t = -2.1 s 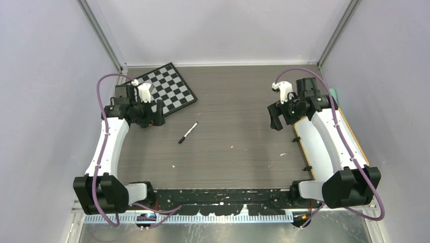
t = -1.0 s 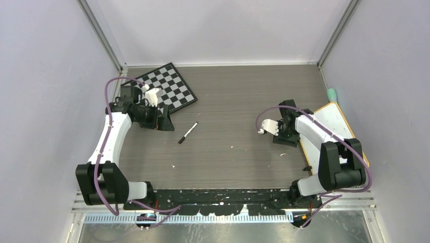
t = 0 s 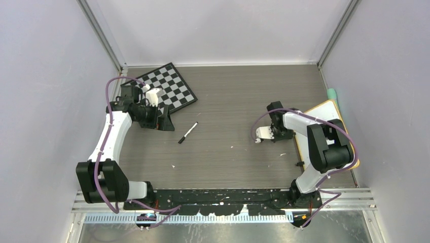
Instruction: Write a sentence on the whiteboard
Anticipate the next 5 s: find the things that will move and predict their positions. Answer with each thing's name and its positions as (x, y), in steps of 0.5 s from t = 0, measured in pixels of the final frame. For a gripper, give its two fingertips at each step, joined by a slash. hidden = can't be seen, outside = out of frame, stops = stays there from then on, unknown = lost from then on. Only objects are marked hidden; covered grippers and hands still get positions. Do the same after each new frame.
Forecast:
yellow-framed whiteboard: (325, 139) (290, 123) (257, 125) (250, 126) (250, 126) (250, 126) (250, 126) (247, 123) (237, 112) stops
robot's left gripper: (159, 126)/(174, 129) (152, 127)/(169, 129) (143, 127)/(161, 126) (144, 127)/(162, 126) (153, 115)/(170, 115) (200, 121)/(214, 128) (217, 139)/(225, 143) (221, 138)/(223, 139) (215, 132)/(220, 133) (205, 128)/(215, 131) (167, 122)/(181, 123)
robot's right gripper: (290, 136)/(290, 134) (259, 129)/(257, 127) (230, 141)/(228, 140) (228, 143)/(217, 133) (226, 107)/(235, 89) (277, 92)/(300, 89) (281, 99)/(303, 100) (280, 98)/(301, 100) (279, 99)/(300, 102) (269, 117)/(284, 118) (248, 136)/(264, 134)

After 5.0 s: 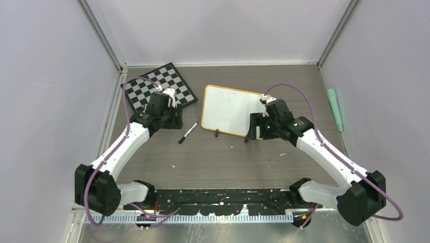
yellow-framed whiteboard: (237, 112) (237, 112) (239, 111) (241, 110) (243, 110) (240, 109) (237, 108) (220, 121) (212, 135) (212, 139) (212, 139)
white marker pen: (188, 132) (188, 132) (188, 132) (188, 132) (188, 132) (183, 130) (178, 128) (160, 109) (154, 108) (157, 104) (177, 102)
black marker cap: (181, 140) (181, 140) (181, 140) (181, 140) (181, 140) (177, 138) (174, 136) (158, 119) (152, 119) (156, 115) (172, 112)
robot's left gripper: (169, 123)/(182, 124) (163, 121)/(177, 120) (160, 118)/(175, 117) (165, 120)/(179, 123) (176, 134)/(185, 137) (181, 135)/(188, 138) (177, 132)/(177, 132) (158, 113)/(159, 113) (153, 113)/(153, 113) (156, 111)/(156, 111) (181, 98)/(182, 99)
robot's right gripper: (249, 135)/(265, 134) (243, 137)/(253, 136) (245, 138)/(252, 138) (257, 132)/(259, 132) (257, 133)/(262, 133) (255, 132)/(260, 131) (252, 130)/(255, 130) (239, 141)/(242, 140) (236, 152)/(239, 151) (232, 160)/(241, 154) (237, 123)/(249, 116)

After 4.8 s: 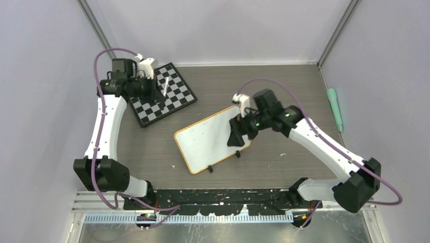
white marker pen: (165, 93) (197, 116) (216, 128) (221, 130) hidden hidden hidden (242, 111) (234, 119) (227, 125) (226, 127)
black marker cap: (162, 105) (188, 124) (204, 133) (208, 134) (209, 135) (210, 135) (217, 127) (226, 117) (222, 121) (215, 128) (214, 130)
robot's left gripper: (165, 99)/(165, 99) (198, 116)/(198, 116) (209, 131)/(209, 132) (216, 133)/(217, 134) (216, 133)/(216, 134) (217, 133)/(217, 134) (205, 115)/(210, 134) (184, 106)/(198, 120) (195, 121)/(203, 134) (204, 124)/(209, 134) (209, 131)/(211, 138)
robot's right gripper: (228, 144)/(239, 134) (238, 114)/(248, 111) (227, 126)/(234, 126) (222, 131)/(225, 131) (221, 132)/(224, 132) (220, 134)/(221, 134) (226, 126)/(227, 126) (240, 113)/(242, 113) (232, 123)/(233, 122) (228, 127)/(228, 127) (226, 128)/(227, 128)

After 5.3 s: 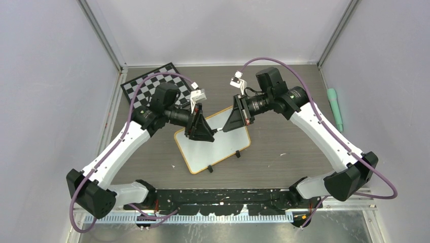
white marker pen: (226, 128) (226, 129) (226, 125) (237, 117) (236, 123) (232, 130) (226, 139) (221, 149) (217, 146) (214, 144) (209, 149)
black marker cap: (214, 131) (214, 132) (214, 128) (187, 116) hidden hidden hidden (162, 148) stops
robot's left gripper: (214, 135)/(214, 139) (216, 137)/(216, 138) (215, 134)/(215, 135) (190, 120)/(191, 121) (158, 125)/(159, 126) (157, 141)/(158, 142) (160, 147)/(162, 148) (160, 148)/(165, 151) (149, 117)/(162, 122) (179, 117)/(186, 121) (185, 125)/(188, 127)
robot's right gripper: (224, 130)/(225, 130) (224, 131)/(225, 131) (226, 127)/(226, 127) (240, 115)/(241, 114) (236, 141)/(237, 140) (231, 130)/(232, 128) (224, 136)/(225, 134) (220, 149)/(221, 147) (215, 146)/(216, 144) (210, 143)/(210, 141) (204, 147)/(205, 145)

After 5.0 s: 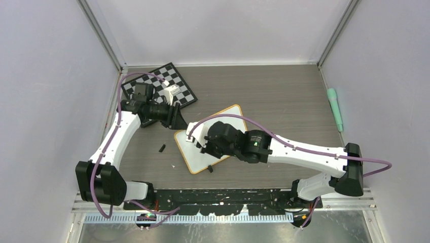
robot's right gripper: (205, 147)/(205, 145) (202, 147)/(202, 145) (199, 145)/(200, 142) (192, 142)/(193, 140) (191, 140)/(192, 138) (190, 138)/(191, 136) (192, 143)/(193, 141) (194, 149)/(195, 147) (192, 141)/(193, 139) stops

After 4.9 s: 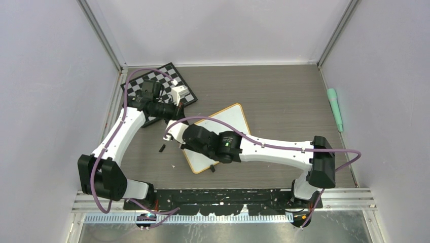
white marker pen: hidden hidden hidden hidden (195, 152) (196, 148) (194, 148) (194, 145) (196, 148) (196, 145) (194, 143)
robot's right gripper: (191, 138)/(192, 135) (194, 139)/(195, 137) (195, 142)/(195, 140) (195, 143)/(196, 141) (201, 145)/(202, 143) (199, 142)/(200, 140) (199, 141)/(199, 139) (200, 138)/(201, 136) (201, 143)/(202, 141) (202, 141)/(203, 139) (199, 137)/(200, 135)

